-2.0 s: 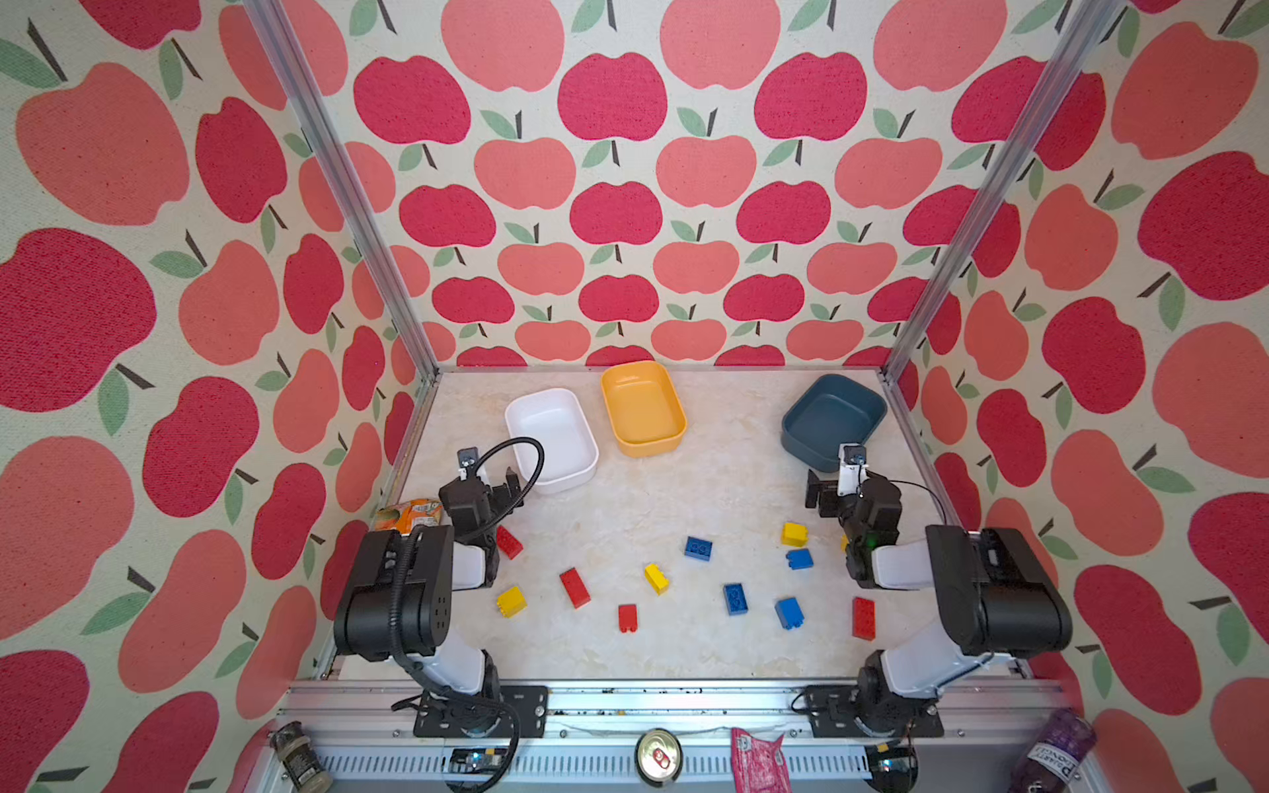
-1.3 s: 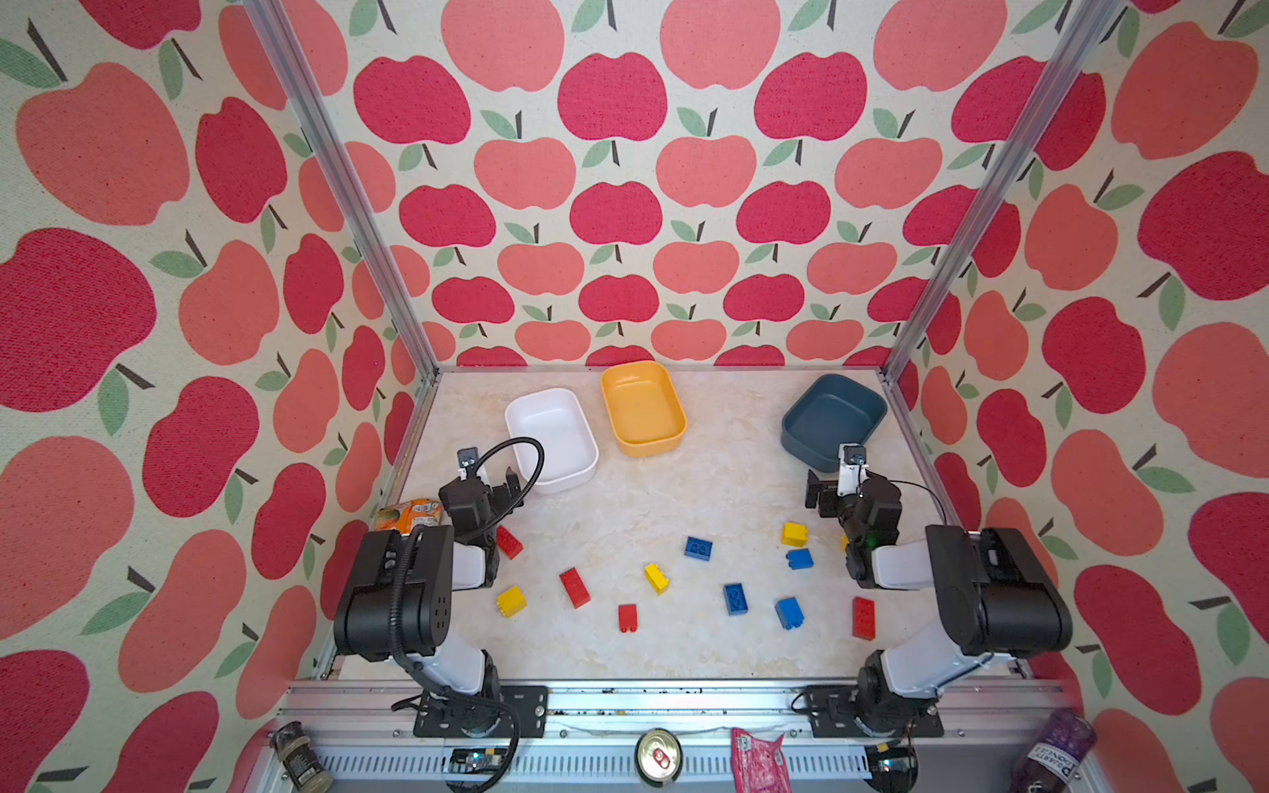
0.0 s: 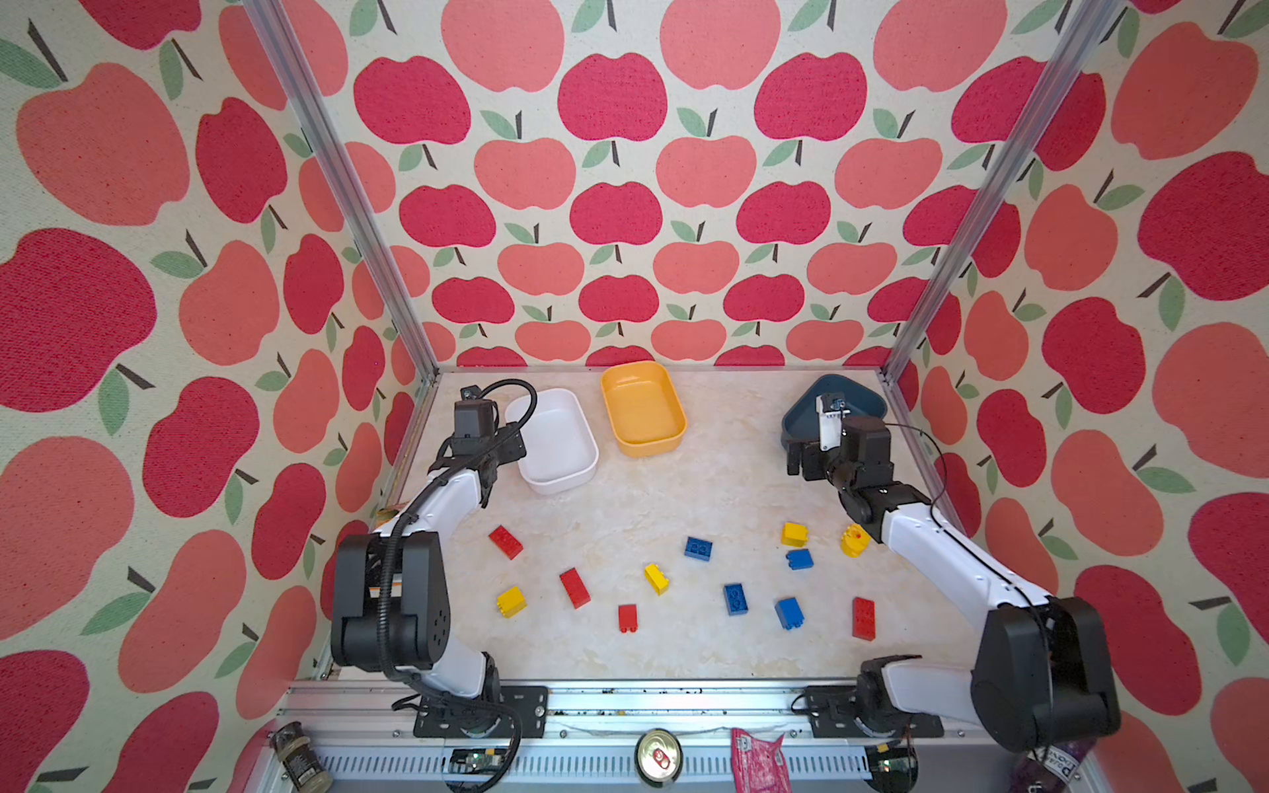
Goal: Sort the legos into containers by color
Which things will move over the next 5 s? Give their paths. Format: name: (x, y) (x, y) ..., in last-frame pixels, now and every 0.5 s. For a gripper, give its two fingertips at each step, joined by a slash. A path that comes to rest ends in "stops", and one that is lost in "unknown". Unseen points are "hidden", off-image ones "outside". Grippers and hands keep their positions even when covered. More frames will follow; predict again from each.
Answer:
white bin: (551, 438) (551, 438) (563, 446) (573, 455) (579, 465) stops
yellow bin: (642, 406) (642, 406) (642, 406) (643, 406) (646, 406) (646, 406) (646, 406) (646, 406) (652, 410) (666, 433) (666, 456)
robot's left gripper: (480, 444)/(515, 434) (502, 451)/(522, 444) (526, 451)/(529, 450) (540, 463)/(542, 463) (536, 477)/(553, 475) (522, 456)/(555, 449) (514, 470)/(550, 459) stops
robot's right gripper: (788, 441)/(838, 436) (768, 454)/(816, 445) (767, 457)/(815, 448) (758, 461)/(806, 452) (737, 448)/(783, 438) (692, 416)/(725, 411) (679, 403)/(701, 400) (677, 412)/(691, 408) (690, 411)/(692, 410) (706, 443)/(709, 442) (706, 469)/(709, 469)

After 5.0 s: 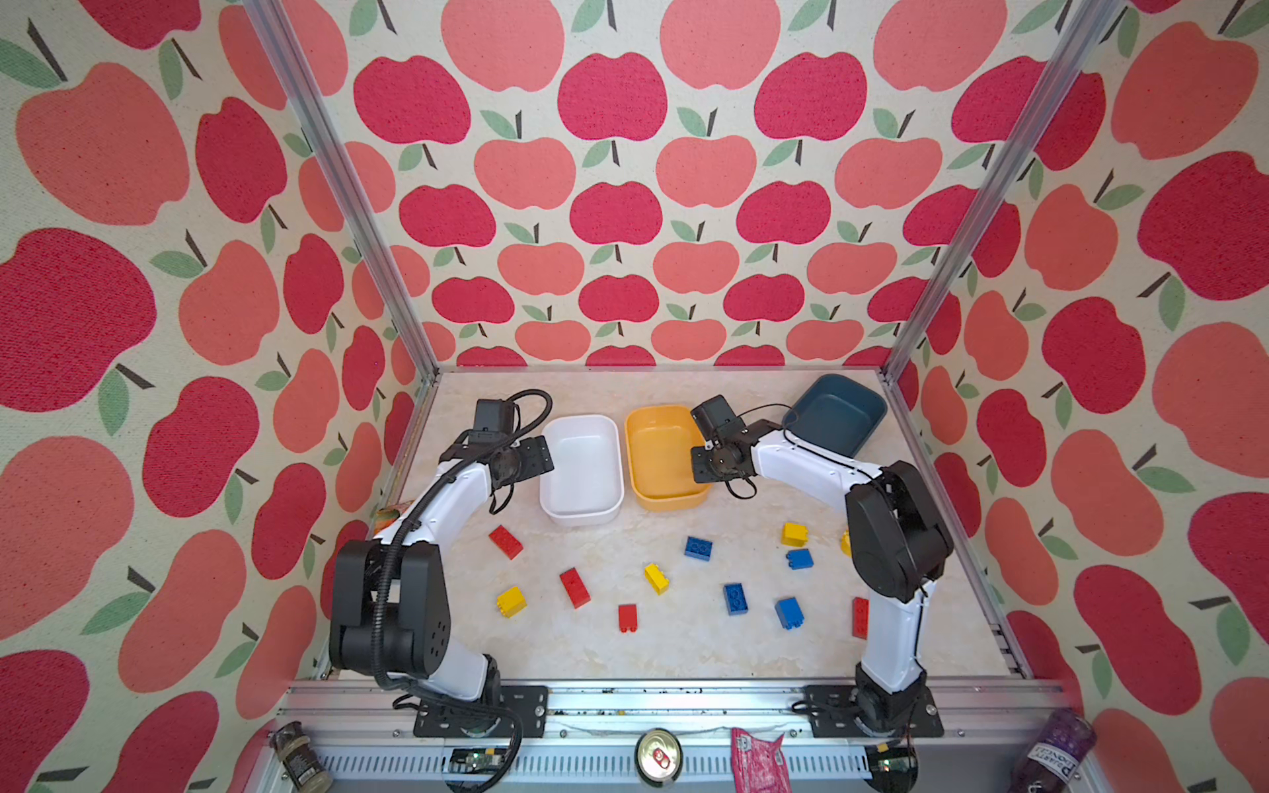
dark blue bin: (833, 420) (833, 420) (833, 420) (833, 420) (832, 420) (828, 422) (816, 428) (775, 439) (745, 455) stops
robot's right gripper: (706, 469)/(709, 469) (703, 472)/(706, 472) (690, 477)/(712, 475) (742, 437)/(780, 443) (829, 442)/(863, 457) (845, 453)/(868, 467) (851, 456)/(854, 458) (808, 467)/(812, 468) (785, 476)/(788, 476) (776, 480)/(794, 479) (801, 466)/(841, 474)

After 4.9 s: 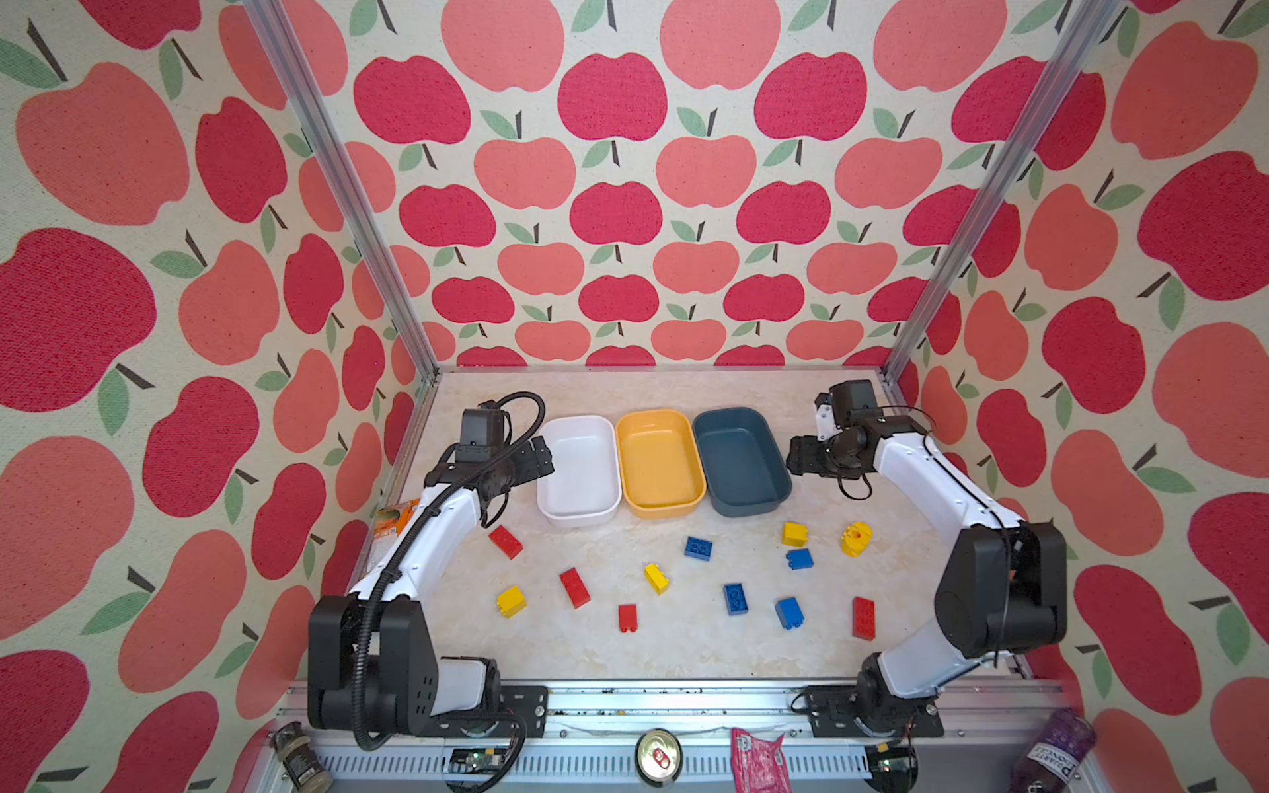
rounded yellow lego: (855, 537) (855, 537) (855, 538) (857, 539) (845, 526) (800, 488) (722, 464) (666, 466) (656, 477) stops
robot's left gripper: (507, 469)/(550, 454) (508, 481)/(551, 464) (508, 481)/(551, 464) (507, 482)/(550, 464) (507, 490)/(550, 471) (510, 499)/(554, 479) (511, 506)/(555, 485) (512, 515)/(556, 493) (507, 526)/(551, 502) (495, 544)/(535, 518) (487, 556)/(520, 530)
robot's right gripper: (788, 464)/(824, 467) (843, 506)/(888, 529) (841, 527)/(881, 550) (847, 533)/(867, 545) (835, 519)/(855, 530) (792, 479)/(812, 485) (714, 454)/(733, 457) (651, 463)/(669, 462) (641, 480)/(668, 474) (643, 464)/(680, 458) (666, 474)/(710, 470)

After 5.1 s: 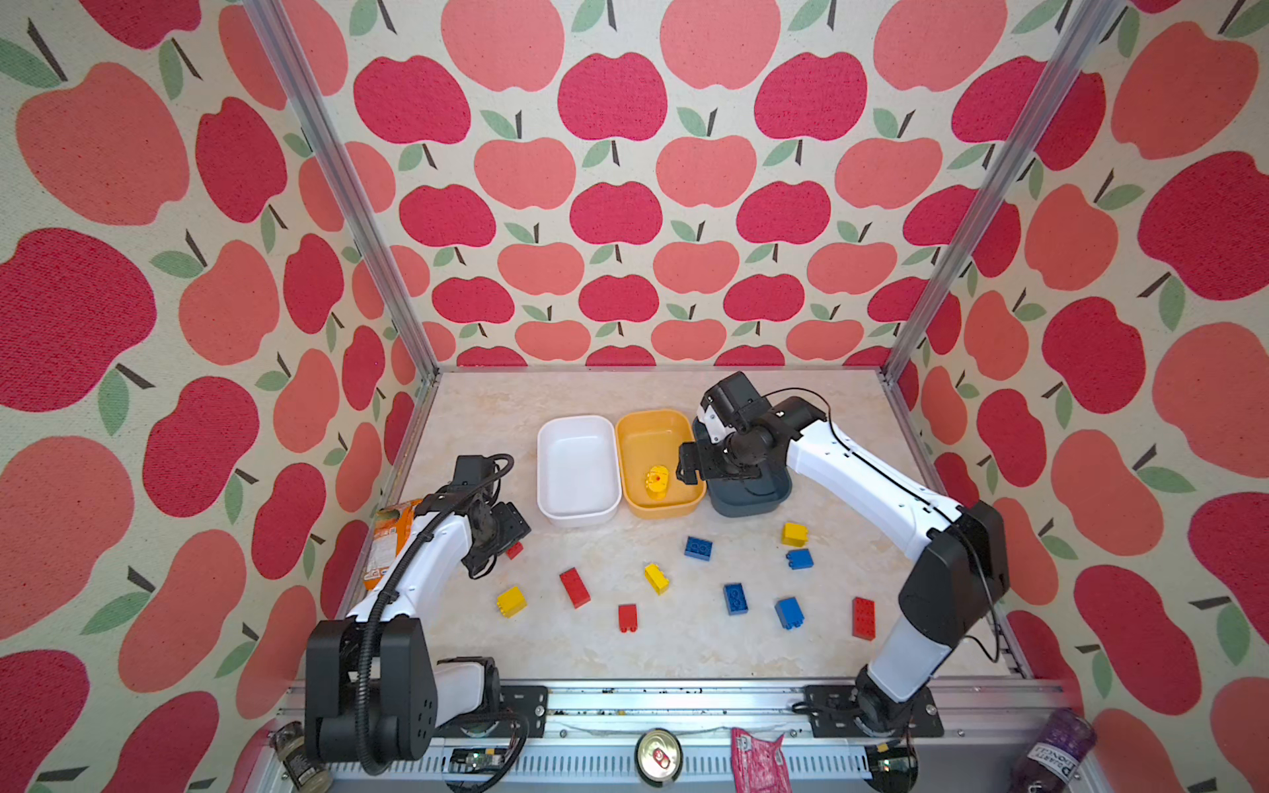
long red lego: (506, 541) (506, 541) (506, 541) (510, 539) (508, 508) hidden hidden (579, 479) (582, 486) stops
robot's left gripper: (488, 557)/(520, 532) (490, 554)/(520, 532) (495, 551)/(518, 533) (504, 546)/(518, 536) (497, 510)/(512, 501) (529, 469)/(546, 463) (564, 470)/(580, 467) (573, 480)/(588, 477) (570, 487)/(593, 483) (565, 472)/(596, 465) (555, 472)/(595, 462)
robot's right gripper: (678, 475)/(722, 473) (700, 473)/(743, 476) (703, 472)/(746, 476) (705, 472)/(747, 475) (708, 477)/(751, 481) (715, 484)/(758, 490) (723, 484)/(768, 491) (727, 491)/(773, 499) (738, 497)/(784, 508) (766, 520)/(815, 531) (778, 559)/(822, 557)

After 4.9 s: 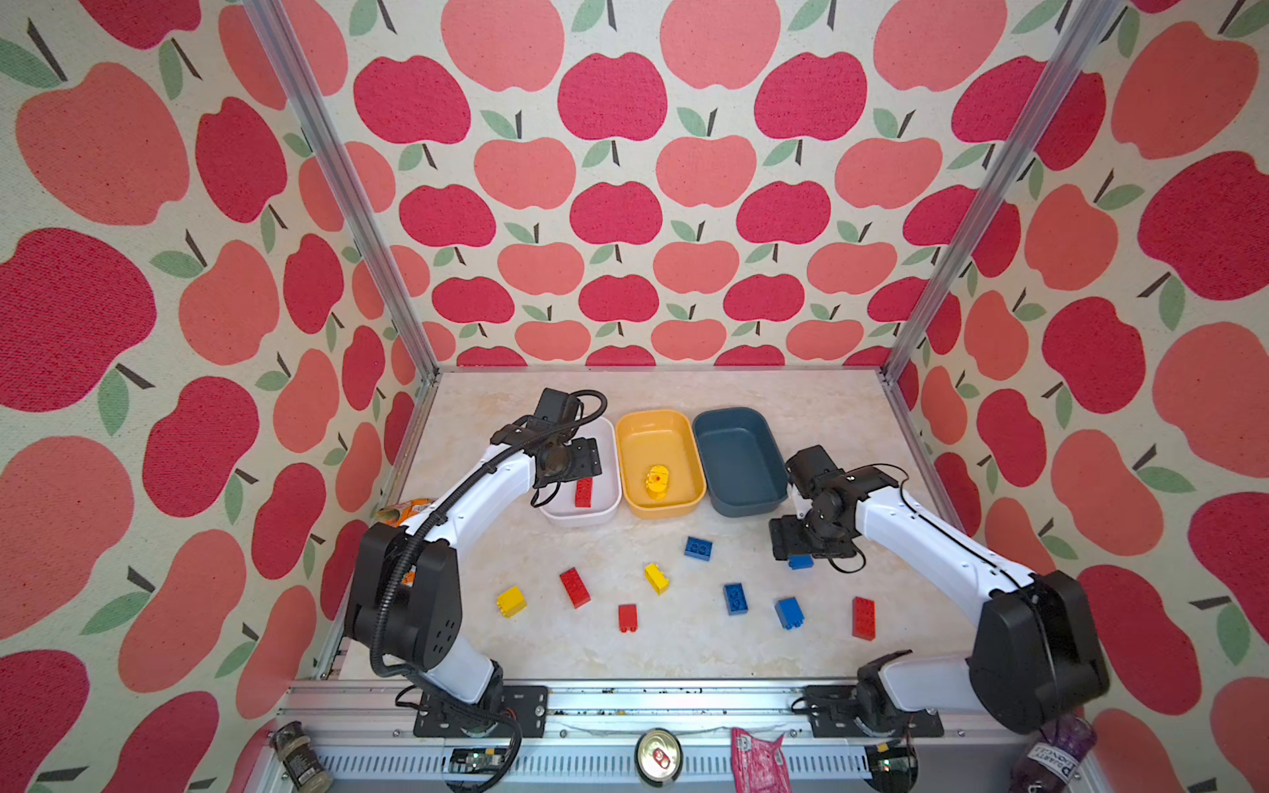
small blue lego: (799, 559) (799, 559) (799, 559) (799, 559) hidden hidden hidden (734, 486) stops
robot's left gripper: (556, 471)/(595, 463) (551, 469)/(591, 459) (547, 470)/(588, 459) (543, 475)/(585, 462) (534, 483)/(577, 467) (519, 494)/(562, 474) (513, 506)/(556, 483) (509, 508)/(553, 484) (512, 511)/(556, 487) (522, 504)/(564, 481) (528, 498)/(569, 476)
robot's right gripper: (775, 553)/(821, 552) (778, 559)/(819, 557) (783, 560)/(814, 559) (788, 562)/(810, 561) (790, 533)/(813, 534) (760, 482)/(782, 483) (729, 479)/(748, 478) (721, 482)/(751, 480) (732, 470)/(765, 471) (772, 487)/(813, 497) (819, 544)/(868, 569)

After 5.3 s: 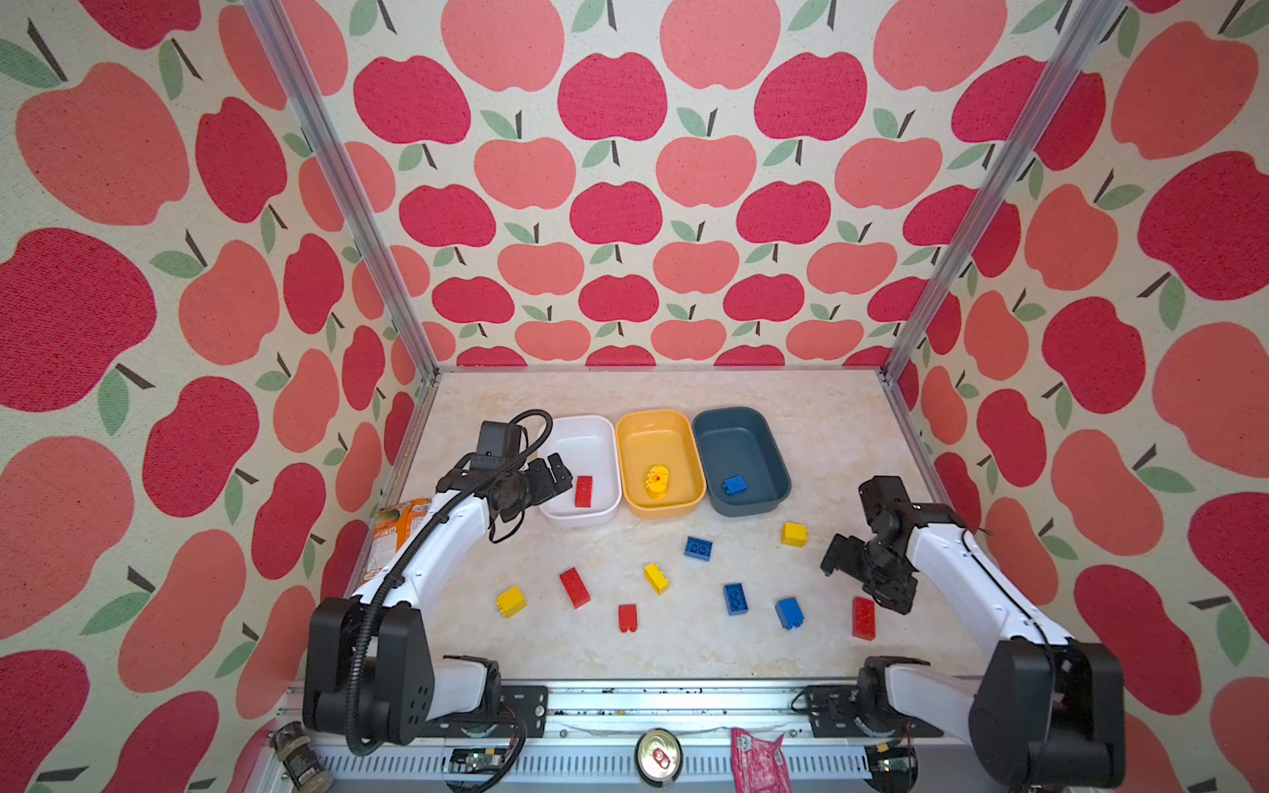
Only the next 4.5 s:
long red lego: (863, 617) (863, 617) (860, 615) (855, 612) (845, 594) (808, 556) (730, 513) (646, 486) (602, 480) (599, 487)
robot's left gripper: (529, 498)/(570, 476) (529, 498)/(570, 475) (527, 495)/(568, 472) (525, 497)/(567, 474) (524, 500)/(566, 477) (518, 510)/(559, 485) (513, 522)/(555, 497) (509, 533)/(552, 507) stops
robot's right gripper: (829, 574)/(880, 603) (839, 594)/(887, 630) (838, 598)/(874, 628) (843, 604)/(862, 620) (840, 596)/(855, 610) (803, 545)/(820, 554) (716, 504)/(733, 507) (627, 484)/(643, 483) (588, 480)/(602, 478) (579, 484)/(603, 480)

